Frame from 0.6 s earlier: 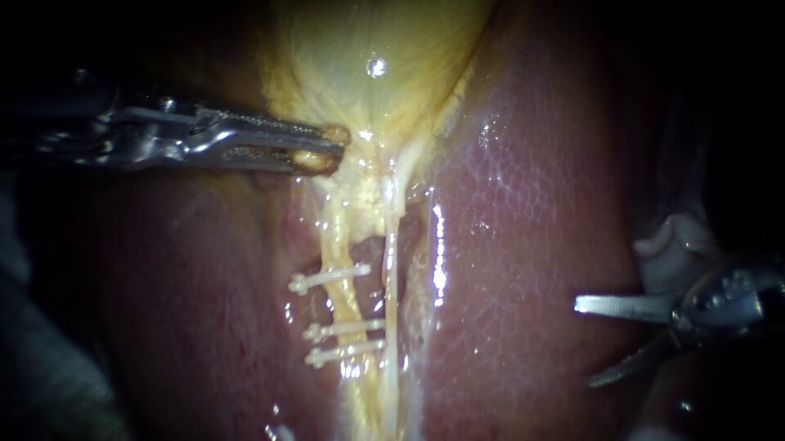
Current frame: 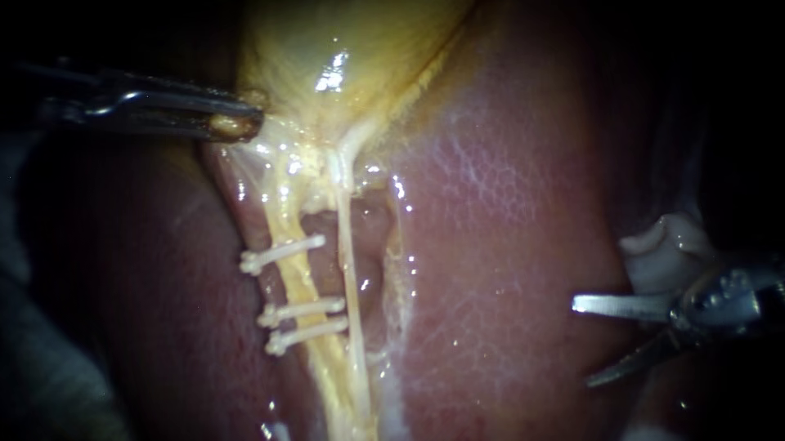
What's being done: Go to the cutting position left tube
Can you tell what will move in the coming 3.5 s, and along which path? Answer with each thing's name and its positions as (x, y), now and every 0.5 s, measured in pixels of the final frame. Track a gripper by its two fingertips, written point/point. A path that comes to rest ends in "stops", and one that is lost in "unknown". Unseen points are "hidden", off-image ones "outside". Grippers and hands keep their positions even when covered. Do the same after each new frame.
yellow tube with three clips: (303, 294) (301, 292) (299, 292) (299, 292) (299, 292) (298, 292) (290, 294) (285, 294)
right gripper: (573, 303)/(586, 385) (475, 293)/(487, 375) (385, 284)/(398, 360) (331, 275)/(344, 340) (320, 270)/(333, 330) (296, 273)/(313, 329) (236, 282)/(254, 336) (208, 279)/(227, 332)

